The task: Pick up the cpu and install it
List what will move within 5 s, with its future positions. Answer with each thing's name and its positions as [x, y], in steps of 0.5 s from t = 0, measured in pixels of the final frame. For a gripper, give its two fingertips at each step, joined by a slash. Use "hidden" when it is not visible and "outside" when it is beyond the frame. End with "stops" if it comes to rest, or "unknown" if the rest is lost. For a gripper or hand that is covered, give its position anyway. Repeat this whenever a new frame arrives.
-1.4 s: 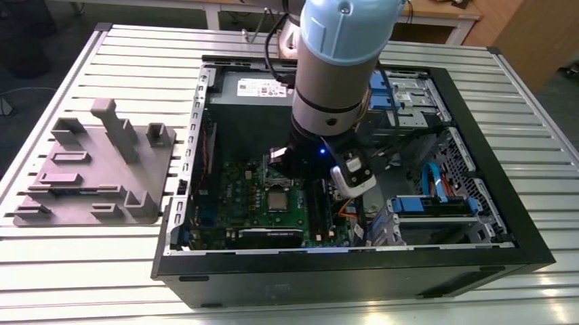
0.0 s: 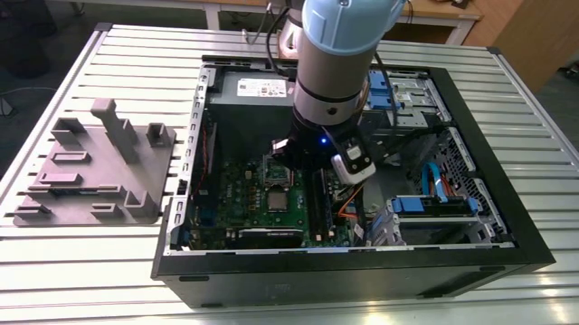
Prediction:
gripper: [310, 180]/[310, 180] [310, 177]/[309, 177] [309, 177]/[309, 177] [309, 177]/[309, 177] [308, 177]/[308, 177] [308, 176]/[308, 176] [308, 173]/[307, 173] [308, 171]/[308, 171] [308, 168]/[308, 168] stops

